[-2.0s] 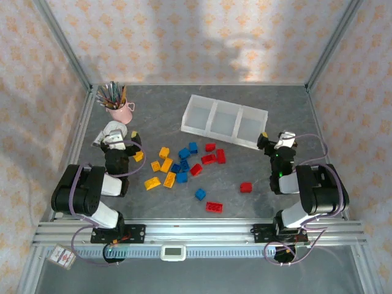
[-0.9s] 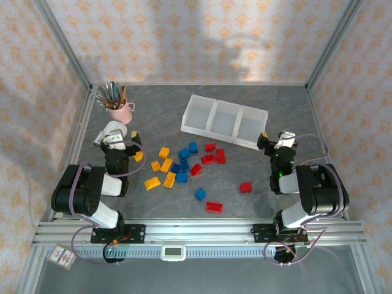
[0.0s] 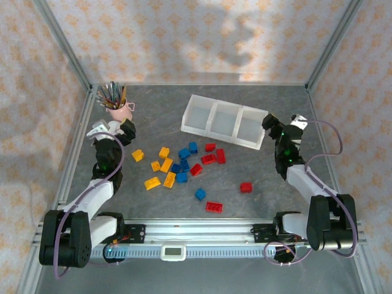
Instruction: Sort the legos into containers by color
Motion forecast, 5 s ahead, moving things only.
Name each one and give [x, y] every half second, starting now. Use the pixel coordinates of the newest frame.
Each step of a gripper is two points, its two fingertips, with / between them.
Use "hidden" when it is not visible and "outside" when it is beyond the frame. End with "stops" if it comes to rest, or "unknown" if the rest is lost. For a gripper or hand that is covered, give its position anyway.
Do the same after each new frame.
small yellow brick: [164, 153] [164, 153] [164, 153] hidden hidden hidden hidden hidden [201, 116] [197, 115] [194, 114]
robot's left gripper: [106, 129]/[125, 119] [129, 135]/[146, 127] [147, 147]/[164, 142] [156, 150]/[171, 149] [158, 152]/[169, 152] [160, 151]/[166, 151] [175, 124]/[181, 123] [195, 109]/[200, 108] [195, 104]/[205, 103] [165, 110]/[182, 105] [125, 154]/[144, 143]
robot's right gripper: [272, 116]/[289, 127] [250, 126]/[267, 135] [217, 146]/[235, 149] [203, 153]/[222, 154] [201, 153]/[220, 154] [199, 147]/[218, 148] [211, 137]/[231, 140] [217, 127]/[236, 131] [215, 126]/[234, 128] [206, 133]/[225, 133] [196, 151]/[214, 150]

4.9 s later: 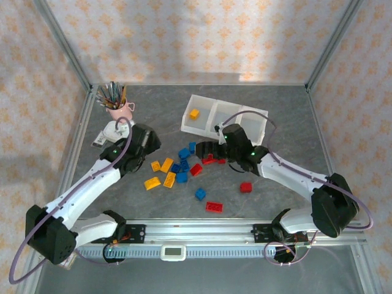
robot's left gripper: [132, 147]/[152, 137] [122, 163]/[140, 150] [131, 159]/[148, 148] [133, 158]/[145, 151] [136, 156]/[144, 152] [148, 141]/[155, 137] [184, 115]/[191, 112] [195, 107]/[205, 104] [193, 107]/[205, 103] [168, 127]/[181, 122] [148, 157]/[163, 151]
robot's right gripper: [198, 149]/[216, 147] [192, 154]/[209, 152] [192, 154]/[210, 152] [190, 154]/[208, 152] [189, 152]/[207, 150] [200, 137]/[219, 136] [222, 123]/[241, 127] [222, 123]/[241, 126] [220, 124]/[239, 126] [210, 135]/[228, 135] [195, 153]/[213, 151]

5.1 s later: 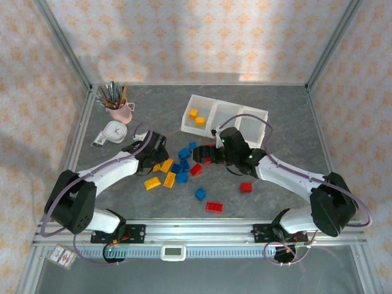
small yellow brick: [156, 166] hidden hidden hidden hidden hidden hidden [204, 110] stops
robot's left gripper: [147, 159]/[162, 153] [149, 166]/[160, 161] [151, 165]/[157, 163] [155, 148]/[160, 145] [183, 113]/[189, 111] [196, 107]/[204, 105] [190, 109]/[201, 106] [163, 141]/[176, 136] [140, 176]/[156, 168] [142, 185]/[158, 178] [143, 187]/[158, 180]
robot's right gripper: [195, 153]/[212, 151] [195, 154]/[212, 152] [194, 154]/[212, 152] [202, 146]/[220, 145] [222, 131]/[241, 135] [223, 127]/[242, 132] [220, 129]/[238, 133] [204, 145]/[222, 144] [194, 165]/[212, 160] stops

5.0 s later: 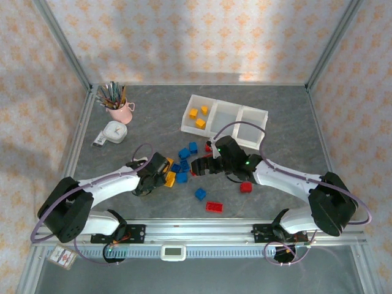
long curved yellow brick: [170, 179] [172, 179] [172, 179] [172, 179] [172, 179] [172, 179] [172, 179] [172, 179] [172, 179] [168, 183] [175, 164]
robot's left gripper: [143, 187]/[159, 180] [145, 185]/[157, 180] [161, 148]/[173, 143] [191, 111]/[202, 107] [193, 107]/[207, 100] [181, 114]/[196, 107] [166, 155]/[182, 148] [161, 175]/[174, 170] [164, 177]/[174, 173] [166, 179]/[171, 177] [168, 166]/[172, 164]
robot's right gripper: [194, 166]/[211, 161] [193, 163]/[211, 159] [209, 143]/[227, 144] [225, 128]/[243, 133] [224, 126]/[242, 130] [217, 132]/[235, 134] [206, 157]/[224, 156] [202, 168]/[220, 166] [202, 167]/[220, 166] [203, 167]/[220, 165] [204, 153]/[222, 153]

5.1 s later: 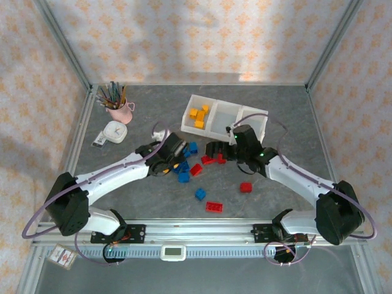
long curved yellow brick: [176, 160] hidden [206, 116] [206, 116] [206, 116] [206, 116] [206, 116] [206, 116] [206, 116] hidden hidden
robot's left gripper: [173, 155]/[177, 153] [196, 112]/[200, 112] [195, 103]/[204, 101] [178, 116]/[189, 114] [155, 154]/[167, 151] [154, 169]/[168, 166] [154, 175]/[168, 174] [156, 168]/[170, 168] [162, 168]/[169, 168] [164, 150]/[171, 149] [193, 112]/[200, 111]
robot's right gripper: [208, 149]/[226, 149] [226, 131]/[244, 136] [226, 127]/[244, 131] [214, 135]/[232, 137] [201, 157]/[220, 155] [201, 159]/[220, 158] [201, 159]/[219, 158] [201, 158]/[220, 158] [201, 159]/[219, 158] [209, 145]/[228, 146] [227, 131]/[246, 136]

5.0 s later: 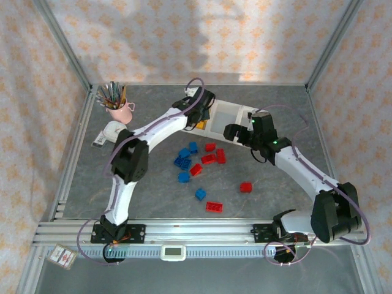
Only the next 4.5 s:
blue brick: [184, 177] [184, 177] [184, 177] [184, 177] hidden hidden hidden hidden [224, 121] [222, 114]
robot's left gripper: [193, 112]/[200, 111] [190, 107]/[201, 106] [166, 128]/[182, 124] [146, 154]/[166, 145] [136, 160]/[155, 148] [132, 162]/[151, 149] [132, 160]/[151, 147] [145, 148]/[165, 137] [166, 138]/[185, 129] [167, 136]/[185, 128]
robot's right gripper: [227, 131]/[246, 136] [226, 132]/[245, 135] [206, 149]/[226, 148] [186, 170]/[206, 166] [178, 175]/[194, 173] [178, 175]/[189, 174] [178, 170]/[186, 168] [211, 124]/[220, 125] [221, 108]/[232, 110] [217, 112]/[232, 114]

